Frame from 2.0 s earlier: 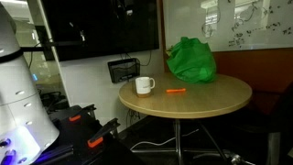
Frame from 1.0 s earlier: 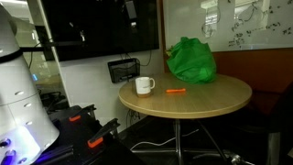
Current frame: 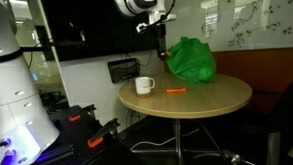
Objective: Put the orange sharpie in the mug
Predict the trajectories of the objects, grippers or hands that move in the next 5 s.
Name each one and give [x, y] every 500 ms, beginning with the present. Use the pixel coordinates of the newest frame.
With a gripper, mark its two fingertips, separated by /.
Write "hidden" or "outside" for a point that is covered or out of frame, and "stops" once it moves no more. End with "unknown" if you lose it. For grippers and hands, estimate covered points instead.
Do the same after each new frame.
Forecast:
orange sharpie: [176, 90] [176, 90] [176, 90] [176, 90] [176, 90] [176, 90] [178, 85] [181, 79] [184, 73] [183, 67] [181, 62]
gripper: [163, 61]/[160, 58] [164, 60]/[161, 58] [165, 65]/[162, 62] [170, 78]/[168, 74] [177, 87]/[175, 82] [180, 91]/[178, 88] [180, 91]/[180, 90] [185, 82]/[185, 82] [187, 71]/[188, 71] [186, 69]/[187, 69] [187, 64]/[189, 64]

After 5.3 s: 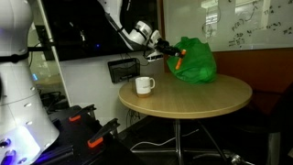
orange sharpie: [180, 60] [168, 57] [159, 55] [149, 60] [144, 63] [142, 70] [143, 81] [144, 86] stops
gripper: [183, 57]/[184, 57] [168, 54]/[170, 53] [159, 52]/[162, 52] [148, 56]/[152, 56] [143, 60]/[146, 60] [141, 66]/[145, 65] [141, 70]/[148, 69] [138, 69]/[152, 68] [147, 67]/[160, 66] [148, 60]/[160, 59] [142, 55]/[154, 55]

